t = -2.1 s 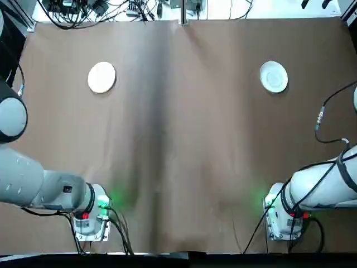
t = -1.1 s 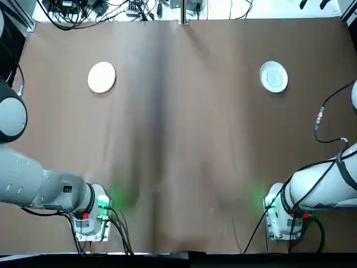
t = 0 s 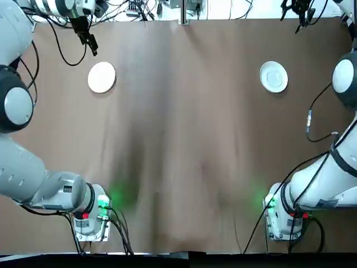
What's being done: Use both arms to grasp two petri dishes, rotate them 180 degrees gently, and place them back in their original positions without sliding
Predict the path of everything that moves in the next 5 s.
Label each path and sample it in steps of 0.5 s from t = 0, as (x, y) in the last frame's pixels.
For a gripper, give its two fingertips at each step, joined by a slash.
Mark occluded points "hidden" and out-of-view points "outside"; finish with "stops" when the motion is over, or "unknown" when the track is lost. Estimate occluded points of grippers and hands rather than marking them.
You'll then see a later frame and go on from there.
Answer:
left gripper: (95, 55)/(84, 44) (95, 62)/(89, 52) (96, 69)/(91, 62) (99, 77)/(93, 70) (101, 83)/(95, 77) (100, 85)/(94, 78) (99, 88)/(93, 80) (100, 90)/(94, 82) stops
right gripper: (281, 20)/(296, 33) (279, 32)/(287, 46) (278, 40)/(283, 55) (278, 46)/(281, 61) (277, 53)/(279, 66) (274, 63)/(276, 71) (273, 65)/(274, 70) (272, 66)/(274, 71) (272, 67)/(274, 72) (271, 69)/(273, 74) (271, 67)/(272, 70)

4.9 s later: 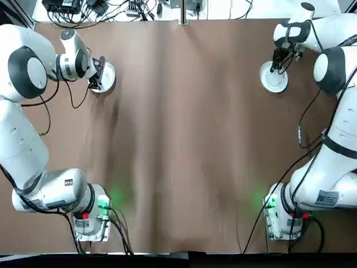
clear petri dish: (101, 77) (101, 77) (101, 77) (98, 75) (95, 72) (95, 68) (100, 67) (98, 63) (100, 66) (101, 72) (101, 74)
clear petri dish: (274, 78) (275, 70) (279, 59) (283, 55) (285, 54) (289, 53) (293, 49) (296, 45) (295, 44) (291, 44) (287, 44)
left gripper: (100, 89)/(95, 83) (100, 87)/(95, 83) (100, 86)/(95, 83) (99, 81)/(94, 79) (97, 77)/(93, 74) (100, 74)/(97, 70) (108, 72)/(104, 69) (104, 64)/(99, 63) (104, 65)/(99, 65) (106, 70)/(100, 69) (105, 71)/(99, 70)
right gripper: (271, 69)/(272, 72) (271, 62)/(273, 64) (274, 52)/(276, 52) (276, 48)/(278, 48) (278, 47)/(280, 47) (281, 48)/(283, 46) (283, 46)/(286, 43) (286, 45)/(289, 41) (286, 45)/(288, 42) (284, 47)/(285, 43) (284, 50)/(286, 45)

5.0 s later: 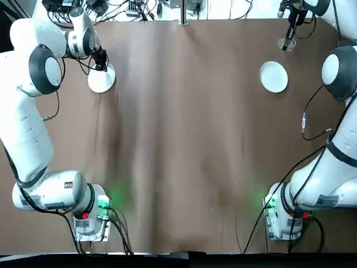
clear petri dish: (287, 44) (283, 53) (280, 62) (277, 69) (275, 74) (274, 77) stops
left gripper: (105, 71)/(99, 70) (106, 66)/(99, 70) (108, 61)/(98, 70) (108, 54)/(97, 65) (107, 43)/(93, 51) (105, 30)/(88, 35) outside outside outside outside outside
right gripper: (284, 50)/(286, 45) (282, 59)/(284, 53) (280, 69)/(282, 62) (278, 76)/(280, 70) (277, 81)/(278, 74) (276, 84)/(277, 77) (279, 80)/(278, 71) (283, 67)/(282, 57) (286, 48)/(288, 40) (285, 30)/(294, 24) outside

